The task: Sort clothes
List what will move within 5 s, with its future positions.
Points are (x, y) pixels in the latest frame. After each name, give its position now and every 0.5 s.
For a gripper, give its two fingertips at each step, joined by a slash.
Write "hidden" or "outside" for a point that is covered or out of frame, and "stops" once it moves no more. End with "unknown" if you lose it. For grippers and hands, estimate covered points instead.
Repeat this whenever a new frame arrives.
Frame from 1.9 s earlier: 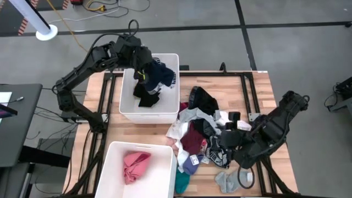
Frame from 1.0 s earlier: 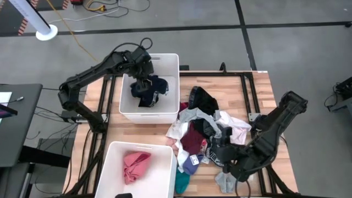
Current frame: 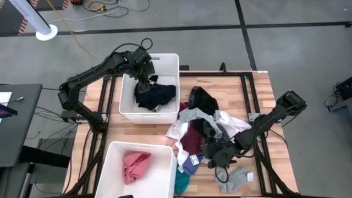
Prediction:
maroon underwear: (193, 141) (193, 141) (193, 140) (193, 139) (195, 136) (195, 138) (194, 138) (196, 134) (199, 130) (205, 122) (209, 118)
robot's left gripper: (148, 75)/(150, 82) (151, 70)/(152, 77) (159, 81)/(159, 90) (166, 98)/(164, 107) (174, 109)/(171, 118) (178, 115)/(176, 124) (180, 115)/(177, 123) (181, 115)/(178, 124) (189, 114)/(184, 125) (196, 117)/(187, 132) (211, 111)/(206, 127)
robot's right gripper: (197, 149)/(196, 143) (193, 147)/(193, 142) (193, 144)/(193, 144) (196, 142)/(196, 142) (199, 136)/(199, 136) (204, 137)/(204, 134) (199, 152)/(198, 140) (195, 141)/(195, 141) (202, 125)/(202, 125) (210, 112)/(210, 112) (210, 112)/(210, 112)

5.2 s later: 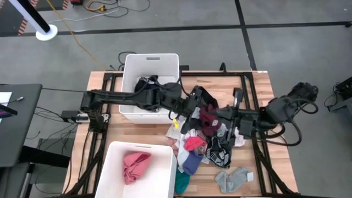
maroon underwear: (210, 120) (204, 121) (181, 130) (154, 141) (134, 153) (138, 166) (143, 168) (149, 170) (153, 172) (154, 173) (154, 170)
robot's left gripper: (214, 112)/(209, 128) (212, 119)/(210, 124) (198, 108)/(198, 108) (163, 111)/(163, 111) (130, 145)/(130, 146) (141, 161)/(141, 162) (145, 159)/(145, 159) (150, 160)/(150, 160) (155, 158)/(151, 163) (155, 154)/(150, 162) (151, 156)/(146, 164)
robot's right gripper: (206, 114)/(206, 114) (193, 124)/(194, 124) (203, 141)/(202, 137) (210, 143)/(209, 136) (212, 143)/(212, 135) (211, 145)/(211, 138) (215, 151)/(214, 143) (214, 156)/(214, 149) (209, 163)/(208, 156) (200, 158)/(200, 152) (196, 154)/(196, 148)

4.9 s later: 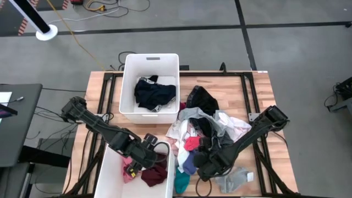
purple sock: (193, 162) (192, 163) (195, 157) (197, 148) (195, 140) (192, 133) (192, 127) (192, 125) (196, 120) (195, 121) (195, 116)
robot's left gripper: (152, 155)/(147, 163) (149, 158)/(143, 167) (152, 156)/(146, 164) (165, 148)/(160, 157) (181, 131)/(178, 141) (185, 123)/(183, 134) (186, 122)/(184, 134) (187, 116)/(187, 127) (194, 111)/(195, 122) (194, 115)/(195, 126) (193, 110)/(195, 123)
robot's right gripper: (196, 155)/(196, 149) (197, 151)/(197, 150) (198, 152)/(198, 152) (200, 144)/(200, 144) (196, 132)/(196, 132) (196, 129)/(196, 129) (195, 123)/(195, 123) (195, 120)/(195, 120) (195, 117)/(195, 117) (196, 115)/(196, 115) (196, 114)/(196, 114)

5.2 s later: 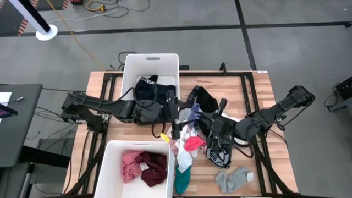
purple sock: (195, 114) (190, 118) (176, 123) (163, 129) (149, 134) (141, 154) (144, 160) (148, 160) stops
robot's left gripper: (193, 106)/(195, 120) (196, 106)/(198, 119) (194, 116)/(194, 117) (178, 112)/(178, 112) (154, 130)/(154, 130) (142, 155)/(142, 155) (146, 155)/(146, 155) (150, 155)/(148, 159) stops
robot's right gripper: (195, 114)/(195, 114) (190, 118)/(190, 118) (191, 120)/(191, 120) (191, 126)/(192, 120) (193, 132)/(195, 122) (196, 132)/(198, 123) (196, 131)/(198, 123) (196, 131)/(198, 122) (196, 131)/(198, 122) (196, 131)/(198, 122) (198, 136)/(200, 127)

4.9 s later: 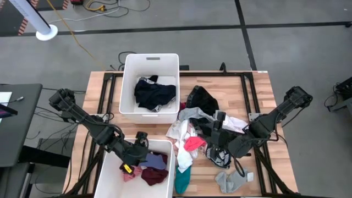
robot's left gripper: (150, 153)/(147, 160) (154, 156)/(151, 163) (157, 156)/(154, 163) (162, 150)/(160, 159) (155, 148)/(152, 157) (155, 133)/(154, 143) stops
robot's right gripper: (198, 134)/(199, 125) (199, 136)/(200, 127) (200, 137)/(201, 128) (200, 137)/(202, 128) (210, 135)/(211, 126) (222, 122)/(225, 115) (218, 124)/(221, 118) (216, 125)/(220, 119) (215, 125)/(215, 125) (214, 127)/(214, 126) (212, 125)/(212, 125)

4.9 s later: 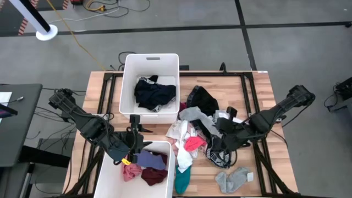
light gray sock: (201, 119) (200, 124) (200, 129) (199, 135) (197, 144) (197, 142) (192, 140) (187, 127) (168, 94) (156, 80) (154, 87)
robot's left gripper: (153, 132)/(152, 142) (158, 128)/(157, 138) (166, 123)/(166, 132) (173, 124)/(171, 134) (188, 129)/(185, 138) (193, 132)/(192, 139) (192, 139)/(192, 139) (185, 118)/(185, 119) (167, 77)/(167, 77) (156, 64)/(156, 64) (152, 76)/(152, 76)
robot's right gripper: (213, 125)/(213, 125) (210, 125)/(210, 125) (205, 128)/(205, 128) (202, 134)/(202, 134) (201, 142)/(201, 142) (201, 142)/(201, 142) (202, 143)/(202, 142) (206, 141)/(206, 138) (209, 144)/(208, 137) (213, 150)/(212, 143) (215, 156)/(214, 149)

